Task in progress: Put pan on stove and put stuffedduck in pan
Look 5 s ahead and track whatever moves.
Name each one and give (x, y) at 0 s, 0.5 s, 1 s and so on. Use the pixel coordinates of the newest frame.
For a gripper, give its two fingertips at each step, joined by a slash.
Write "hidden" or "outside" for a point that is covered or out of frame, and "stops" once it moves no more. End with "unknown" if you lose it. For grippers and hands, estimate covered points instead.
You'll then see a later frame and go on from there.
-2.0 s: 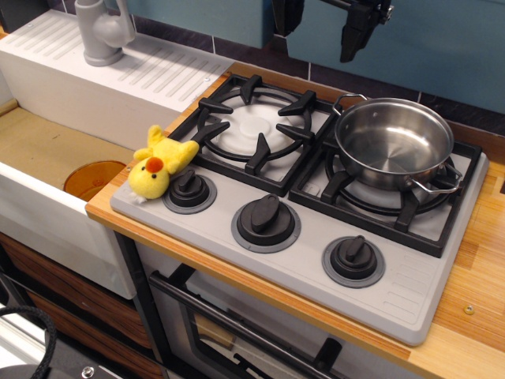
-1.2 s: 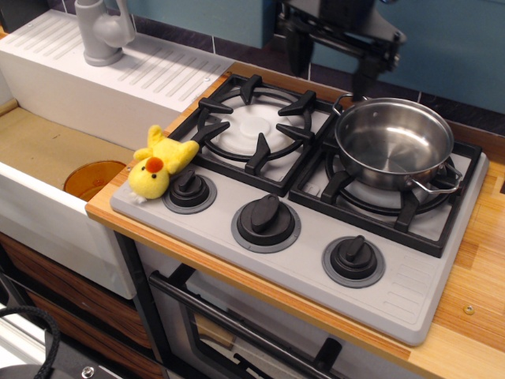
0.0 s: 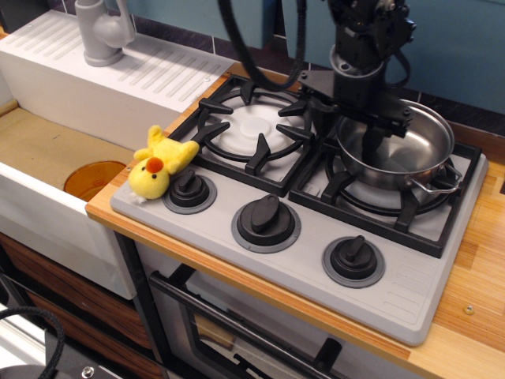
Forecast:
steel pan: (396, 145) (398, 144) (395, 137) (384, 117) (338, 96) (291, 77) (276, 73) (260, 82) (255, 92) (254, 99) (254, 99)
black robot gripper: (320, 136)/(368, 161) (333, 135)/(352, 145) (331, 123)/(347, 132) (323, 92)/(339, 100) (280, 71)/(294, 79) (236, 56)/(249, 64) (223, 54)/(236, 62) (209, 62)/(222, 70) (200, 66)/(224, 80) (189, 63)/(232, 88) (185, 55)/(229, 83)

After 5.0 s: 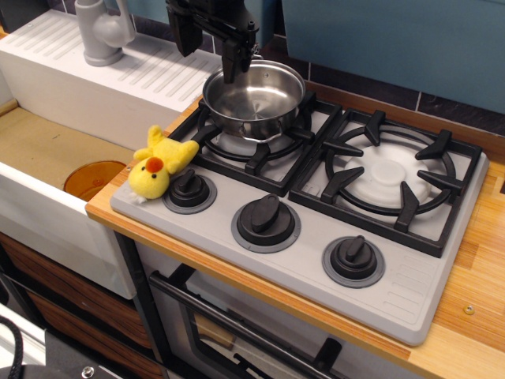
yellow stuffed duck: (160, 163) (160, 163) (160, 163) (160, 163) (160, 163) (156, 162) (148, 160) (145, 153) (133, 115) (123, 48) (178, 17)
black robot gripper: (185, 55)/(229, 83) (176, 57)/(222, 85) (133, 64)/(185, 97) (102, 109)/(156, 140) (100, 135)/(156, 164) (104, 153)/(161, 180) (109, 167)/(163, 192) (113, 164)/(151, 182) (102, 127)/(135, 143) (87, 58)/(122, 77) (145, 25)/(178, 43)

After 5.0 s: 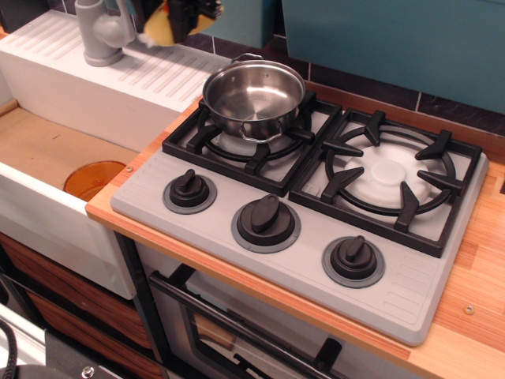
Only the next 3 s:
yellow stuffed duck: (178, 17) (225, 24) (239, 55) (253, 87) (241, 92) stops
black robot gripper: (145, 25)/(178, 43) (191, 26)/(227, 44) (195, 27)/(239, 49) (199, 28)/(252, 54) (200, 32)/(254, 59) (198, 31)/(252, 59) (198, 20)/(253, 48)

